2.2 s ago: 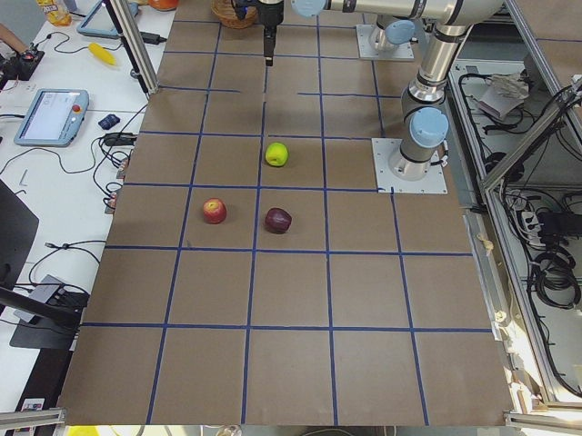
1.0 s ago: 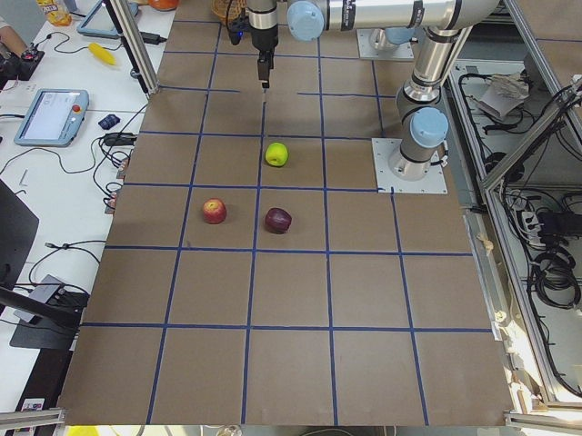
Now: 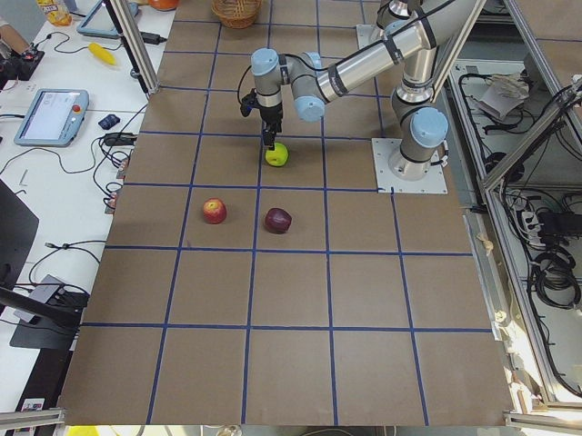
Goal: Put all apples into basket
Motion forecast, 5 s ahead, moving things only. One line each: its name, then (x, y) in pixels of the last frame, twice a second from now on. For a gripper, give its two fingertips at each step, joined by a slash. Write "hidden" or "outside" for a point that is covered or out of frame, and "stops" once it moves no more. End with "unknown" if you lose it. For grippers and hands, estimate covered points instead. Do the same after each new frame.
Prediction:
green apple: (276, 154) (273, 147) (270, 140) (267, 125) (264, 103) (262, 87) hidden hidden hidden (262, 86) (262, 84)
dark purple-red apple: (278, 220) (278, 220) (278, 220) (278, 220) (278, 220) (278, 220) (278, 220) (278, 220) (278, 220) (277, 216) (275, 208)
robot's left gripper: (272, 149)/(279, 132) (275, 159)/(282, 143) (274, 158)/(277, 146) (269, 123)/(265, 110) (270, 93)/(261, 82) (268, 91)/(257, 76) (258, 106)/(251, 89) (253, 148)/(258, 131) (260, 199)/(273, 179) (266, 220)/(282, 201) (271, 227)/(286, 209)
robot's right gripper: outside outside outside outside outside (276, 0)/outside (268, 18)/(269, 6) (269, 52)/(266, 39) (270, 74)/(264, 62) (271, 86)/(264, 75) (270, 91)/(263, 80)

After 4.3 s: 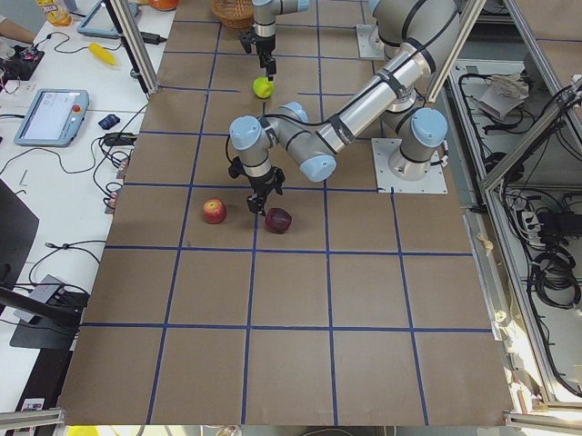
dark purple-red apple: (278, 220) (276, 211) (273, 202) (271, 193) (270, 156) (270, 117) (269, 84) hidden hidden hidden hidden
robot's left gripper: (264, 215)/(280, 196) (269, 225)/(284, 207) (271, 228)/(284, 211) (266, 206)/(274, 189) (262, 149)/(266, 134) (263, 103)/(263, 89) (269, 95)/(267, 82) (267, 93)/(263, 77) (255, 101)/(251, 83) (239, 139)/(240, 119) (213, 179)/(225, 160)
robot's right gripper: (271, 82)/(264, 70) (270, 90)/(263, 79) (268, 93)/(260, 82) (263, 88)/(257, 80) (248, 45)/(247, 37) outside outside outside outside outside (245, 31)/(246, 20)

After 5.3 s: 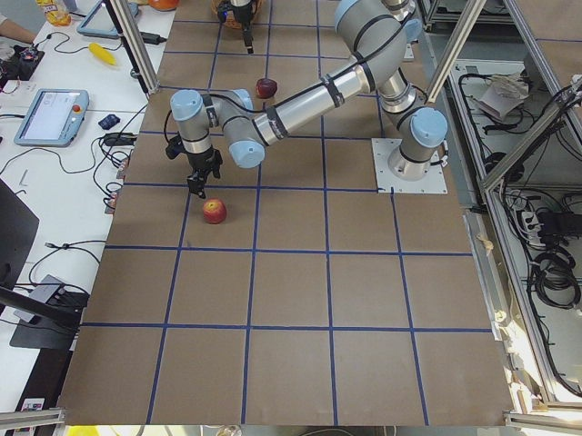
dark purple-red apple: (266, 88) (267, 88) (267, 89) (265, 84) (260, 75) hidden hidden hidden hidden hidden hidden
red-yellow apple: (214, 211) (214, 211) (214, 211) (216, 206) (222, 193) (242, 150) (257, 115) (265, 90) stops
robot's left gripper: (204, 196)/(217, 178) (206, 214)/(220, 195) (209, 217)/(223, 198) (212, 219)/(224, 202) (220, 202)/(229, 186) (246, 160)/(247, 144) (260, 113)/(257, 101) (270, 91)/(265, 79) (271, 88)/(265, 74) (267, 74)/(264, 59) (272, 60)/(276, 44)
robot's right gripper: (252, 53)/(252, 42) (262, 75)/(260, 64) (266, 93)/(263, 82) (268, 96)/(265, 84) (258, 82)/(257, 72) (238, 18)/(241, 9) outside outside outside (242, 2)/outside (248, 38)/(252, 26)

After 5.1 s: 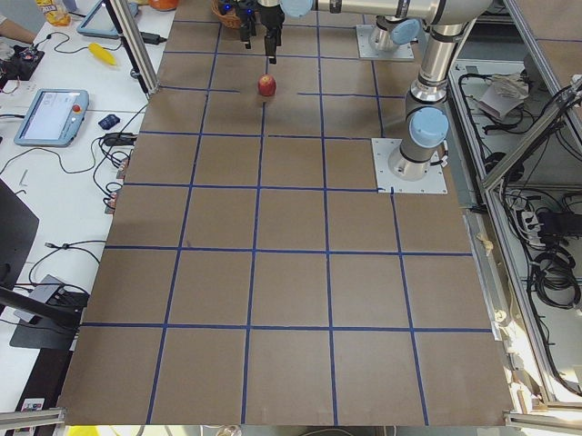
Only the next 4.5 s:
robot's right gripper: (250, 47)/(255, 35) (257, 76)/(264, 64) (263, 90)/(270, 77) (262, 87)/(268, 77) (253, 42)/(258, 34) (245, 1)/outside (239, 5)/outside outside outside outside

